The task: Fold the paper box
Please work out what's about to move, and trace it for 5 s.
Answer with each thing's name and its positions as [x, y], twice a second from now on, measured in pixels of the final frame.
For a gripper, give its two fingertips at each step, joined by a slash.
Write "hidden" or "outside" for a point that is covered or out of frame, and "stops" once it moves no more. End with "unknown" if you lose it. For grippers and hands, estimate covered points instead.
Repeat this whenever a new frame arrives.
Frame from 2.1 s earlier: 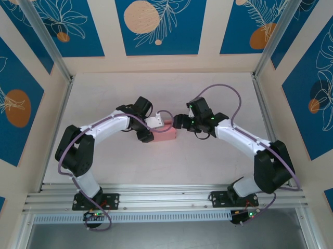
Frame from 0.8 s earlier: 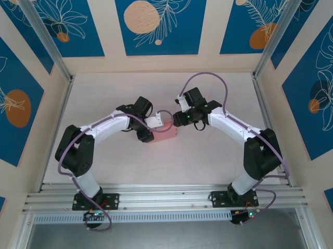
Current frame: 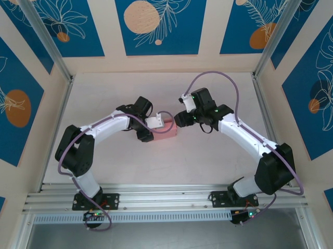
pink paper box: [162, 130] [161, 128] [162, 127] [162, 127] [162, 127] [161, 126] [162, 125] [161, 124] stops
robot's left gripper: [148, 128]/[150, 137] [148, 124]/[149, 134] [149, 123]/[150, 133] [149, 123]/[150, 133] [149, 123]/[150, 132] [149, 122]/[150, 131] [149, 122]/[150, 131] [148, 121]/[149, 131] [147, 122]/[148, 129] stops
robot's right gripper: [177, 119]/[186, 115] [178, 121]/[187, 115] [177, 122]/[185, 116] [178, 118]/[182, 115] [175, 117]/[178, 115] [176, 118]/[180, 116] [177, 117]/[177, 117] [175, 115]/[175, 115] [173, 115]/[174, 115] stops

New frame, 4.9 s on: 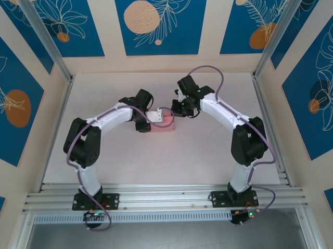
robot's left gripper: [146, 121]/[148, 129] [146, 121]/[147, 128] [147, 120]/[148, 128] [147, 120]/[148, 128] [147, 120]/[148, 127] [147, 119]/[149, 127] [147, 119]/[149, 126] [147, 118]/[149, 126] [147, 118]/[148, 126] [145, 114]/[149, 129] [141, 107]/[146, 119]

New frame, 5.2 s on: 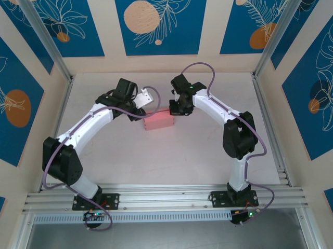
robot's left gripper: [138, 105]/[143, 113] [134, 113]/[138, 117] [138, 117]/[141, 120] [133, 112]/[140, 119] [135, 110]/[139, 113] [138, 112]/[138, 112] [140, 110]/[140, 110] [141, 111]/[141, 111] [140, 113]/[140, 113] [142, 113]/[142, 113] [141, 115]/[144, 115]
robot's right gripper: [174, 114]/[174, 114] [174, 114]/[174, 114] [173, 114]/[174, 114] [173, 114]/[173, 114] [173, 114]/[173, 114] [172, 114]/[172, 114] [172, 114]/[172, 114] [169, 115]/[172, 114] [166, 113]/[173, 113] stops

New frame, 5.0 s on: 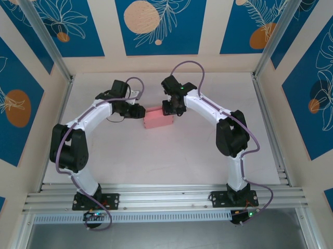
robot's right gripper: [167, 113]/[173, 112] [166, 112]/[172, 111] [166, 112]/[172, 111] [166, 112]/[170, 111] [166, 112]/[170, 111] [165, 112]/[169, 111] [165, 112]/[169, 111] [163, 113]/[171, 112] [165, 108]/[175, 107] [163, 98]/[171, 99] [164, 108]/[171, 109]

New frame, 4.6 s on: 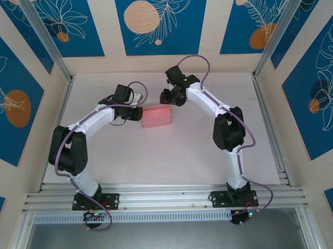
pink paper box: [157, 116] [160, 120] [160, 122] [160, 122] [160, 122] [159, 123] [159, 123] [160, 122] [161, 120] stops
robot's left gripper: [141, 116]/[141, 116] [140, 117]/[145, 118] [137, 120]/[148, 122] [137, 117]/[149, 119] [141, 120]/[154, 130] [140, 119]/[153, 128] [140, 121]/[153, 127] [141, 123]/[152, 127] [144, 114]/[156, 118] stops
robot's right gripper: [163, 102]/[171, 103] [165, 109]/[171, 110] [165, 109]/[172, 110] [165, 109]/[171, 110] [164, 110]/[171, 111] [161, 111]/[169, 112] [160, 113]/[169, 112] [164, 112]/[174, 112] [164, 106]/[175, 105] [166, 106]/[175, 107] [166, 107]/[175, 109]

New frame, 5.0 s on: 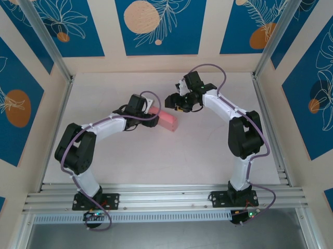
robot's left gripper: [144, 115]/[156, 119] [144, 114]/[156, 119] [145, 114]/[156, 119] [145, 114]/[157, 118] [138, 118]/[150, 121] [141, 101]/[153, 100] [144, 106]/[151, 104] [149, 106]/[151, 105] [143, 110]/[152, 106] [148, 115]/[156, 112] [149, 114]/[157, 111]
robot's right gripper: [166, 107]/[175, 109] [165, 111]/[175, 113] [165, 114]/[174, 116] [166, 115]/[175, 118] [166, 115]/[174, 118] [166, 115]/[174, 118] [165, 116]/[173, 118] [164, 116]/[172, 118] [163, 116]/[172, 118] [163, 116]/[172, 118] [167, 115]/[178, 118]

